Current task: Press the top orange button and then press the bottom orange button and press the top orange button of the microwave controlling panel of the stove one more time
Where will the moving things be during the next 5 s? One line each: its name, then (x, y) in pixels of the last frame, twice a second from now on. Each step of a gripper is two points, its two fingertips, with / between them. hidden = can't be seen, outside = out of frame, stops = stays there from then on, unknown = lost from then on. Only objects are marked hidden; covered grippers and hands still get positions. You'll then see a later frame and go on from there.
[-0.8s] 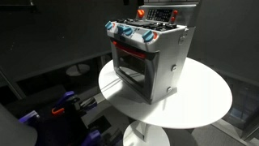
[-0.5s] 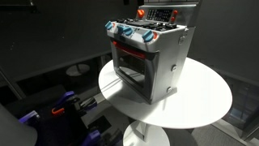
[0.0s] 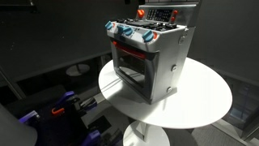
black two-finger robot gripper: (127, 3)/(142, 4) outside outside (168, 8)/(182, 8) (174, 11)/(187, 11) (174, 12)/(187, 12) (175, 13)/(187, 13) (174, 14)/(186, 14) (171, 14)/(182, 16) (169, 17)/(180, 17) (170, 18)/(180, 19)

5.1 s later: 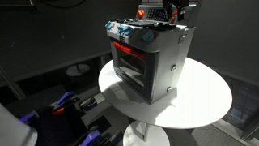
black two-finger robot gripper: (170, 19)/(180, 20) (171, 20)/(183, 21) (172, 18)/(183, 19) (172, 16)/(183, 17) (172, 14)/(184, 15) (172, 13)/(185, 13) (173, 12)/(185, 13) (174, 13)/(186, 14) (174, 14)/(187, 15) (174, 15)/(187, 16) outside

